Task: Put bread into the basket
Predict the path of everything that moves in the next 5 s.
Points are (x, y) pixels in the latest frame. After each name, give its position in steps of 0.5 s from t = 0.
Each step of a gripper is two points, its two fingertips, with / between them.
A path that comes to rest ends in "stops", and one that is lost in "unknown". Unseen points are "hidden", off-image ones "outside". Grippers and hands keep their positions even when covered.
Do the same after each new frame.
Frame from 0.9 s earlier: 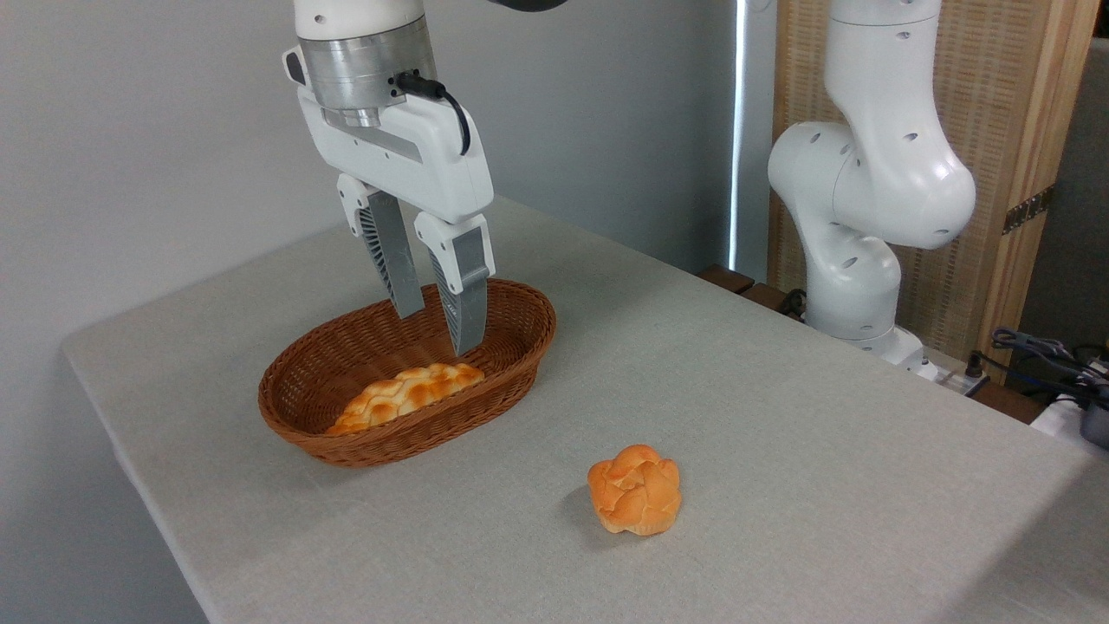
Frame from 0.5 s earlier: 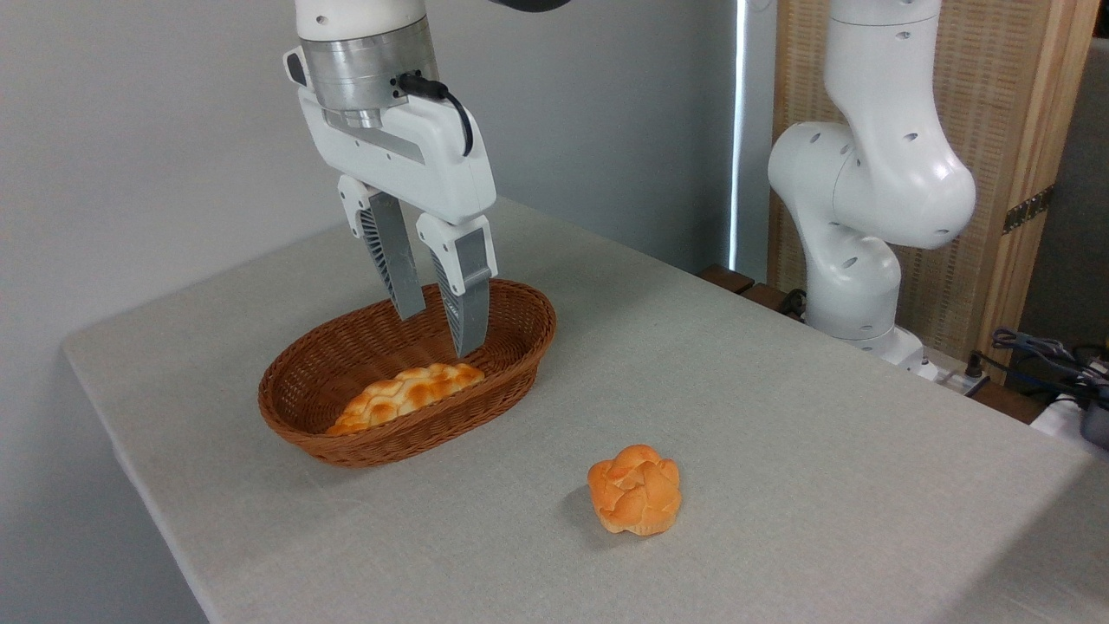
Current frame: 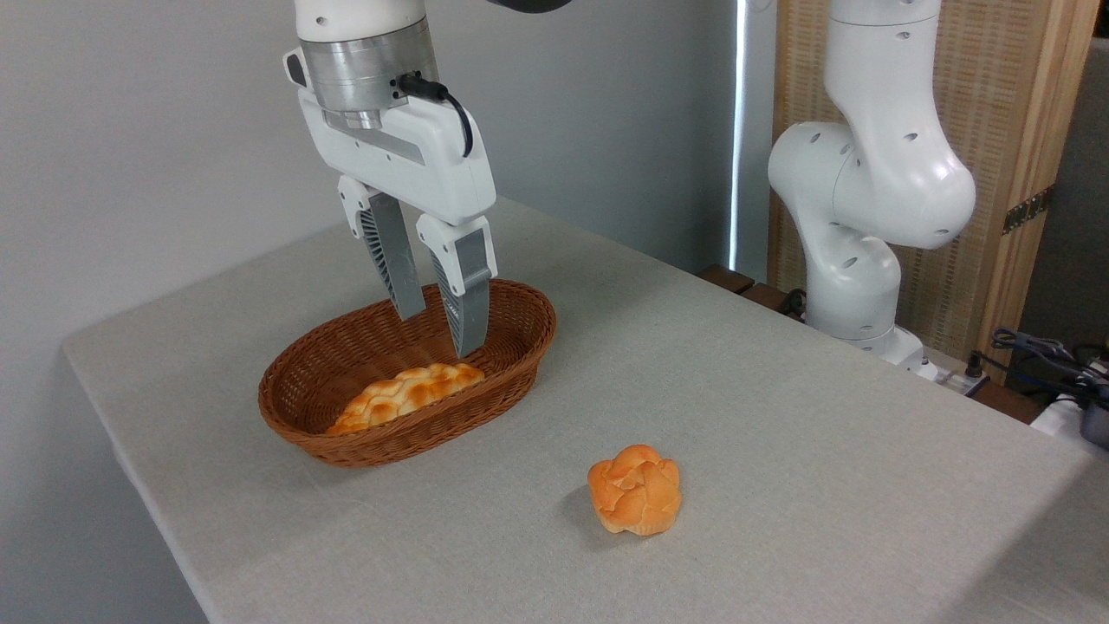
round knotted bread roll: (634, 491) (634, 491) (634, 491) (634, 491) (634, 491) (634, 491) (634, 489) (633, 487) (625, 478) (574, 415) (522, 352)
robot gripper: (411, 315)/(464, 355) (459, 335)/(516, 376) (507, 354)/(567, 396) (553, 398)/(614, 440) (590, 447)/(652, 491) (604, 456)/(664, 500) (614, 461)/(672, 507) (618, 463)/(673, 507) (621, 462)/(650, 483) (570, 398)/(597, 417) (520, 334)/(544, 351)

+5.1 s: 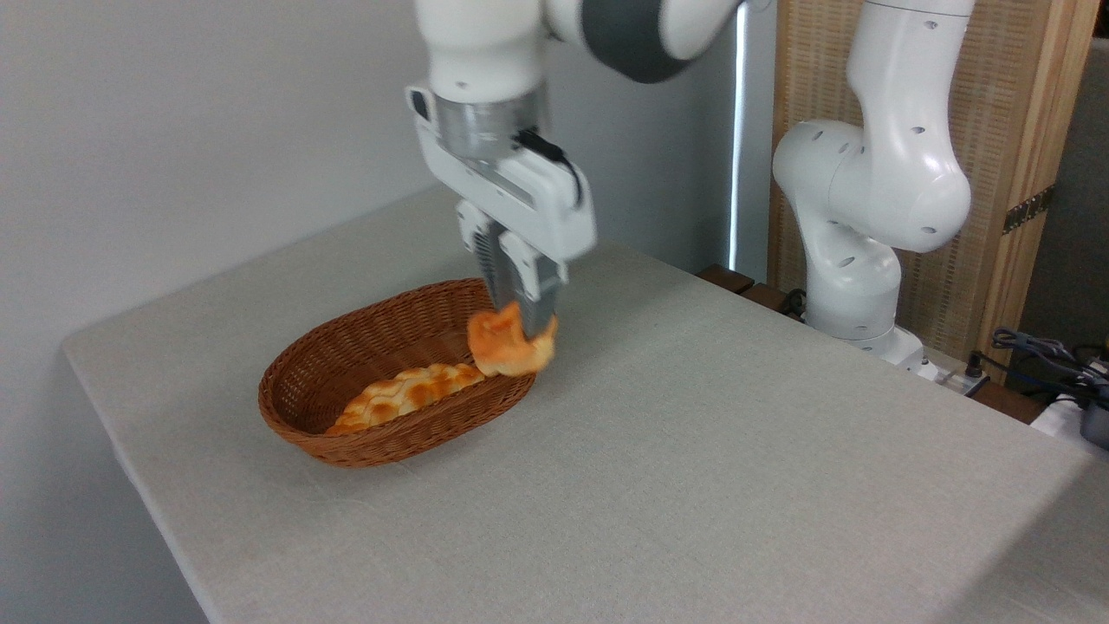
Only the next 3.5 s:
round knotted bread roll: (511, 340) (466, 295) (454, 329) stops
robot gripper: (509, 321)/(534, 338) (464, 281)/(483, 296) (452, 314)/(473, 333) (431, 291)/(463, 322) (414, 273)/(456, 314) (411, 277)/(459, 317) stops

